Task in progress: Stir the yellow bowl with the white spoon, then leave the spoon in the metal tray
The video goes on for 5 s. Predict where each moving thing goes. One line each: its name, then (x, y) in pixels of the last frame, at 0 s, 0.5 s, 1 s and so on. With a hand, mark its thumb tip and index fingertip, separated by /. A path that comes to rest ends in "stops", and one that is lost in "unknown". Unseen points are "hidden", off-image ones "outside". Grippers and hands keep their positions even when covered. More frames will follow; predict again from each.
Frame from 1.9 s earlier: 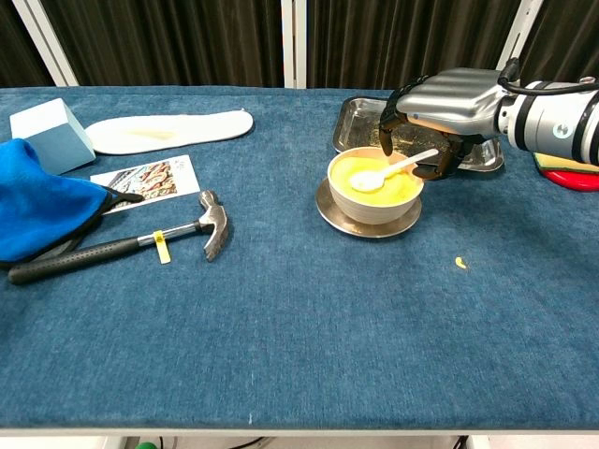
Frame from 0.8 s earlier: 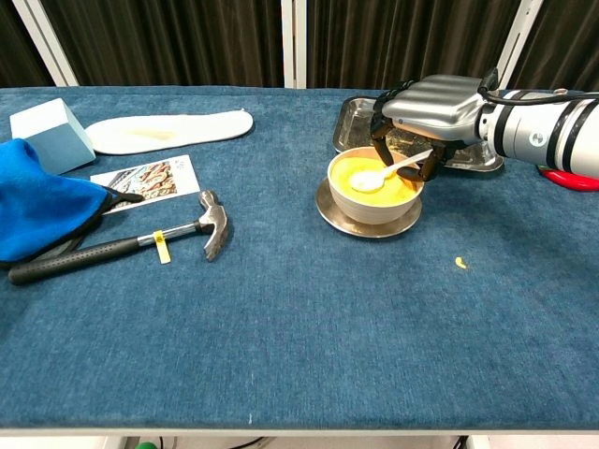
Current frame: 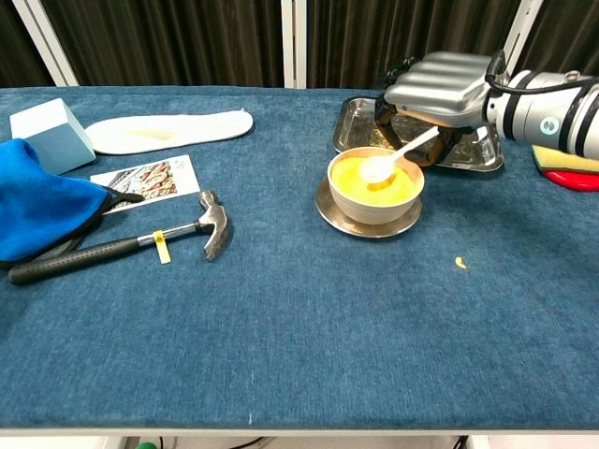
white plastic spoon: (394, 157) (393, 135) (370, 146) (369, 156) (387, 152) (388, 130) (377, 116) (380, 117) (370, 141) (380, 151) (397, 154)
silver five-fingered robot hand: (405, 155)/(401, 149) (402, 118)/(395, 112) (376, 132)/(368, 126) (377, 143)/(369, 138) (396, 152)/(388, 144) (402, 127)/(395, 121) (386, 107)/(376, 101) (386, 109)/(376, 103) (376, 132)/(367, 126) (388, 142)/(379, 136) (407, 152)/(400, 145)

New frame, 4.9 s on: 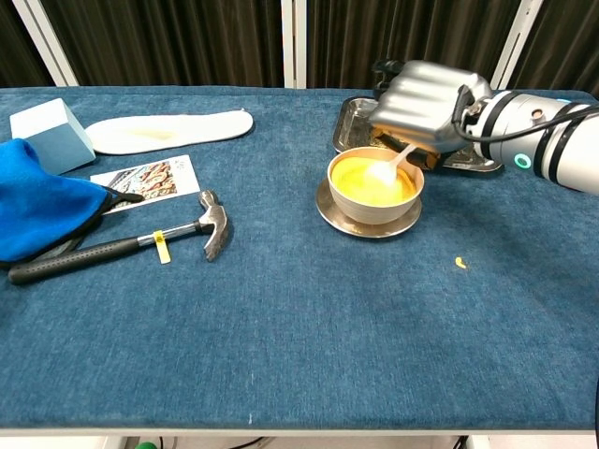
white plastic spoon: (399, 158) (392, 138) (379, 118) (369, 104) (378, 106) (381, 110) (391, 110) (386, 106) (412, 102) (429, 118) (419, 138)
silver five-fingered robot hand: (407, 156)/(401, 149) (405, 138)/(400, 129) (390, 113)/(382, 106) (377, 94)/(368, 89) (383, 97)/(374, 91) (387, 102)/(377, 96) (397, 103)/(388, 97) (393, 100)/(384, 94) (423, 98)/(414, 92) (444, 123)/(435, 111) (431, 122)/(412, 95)

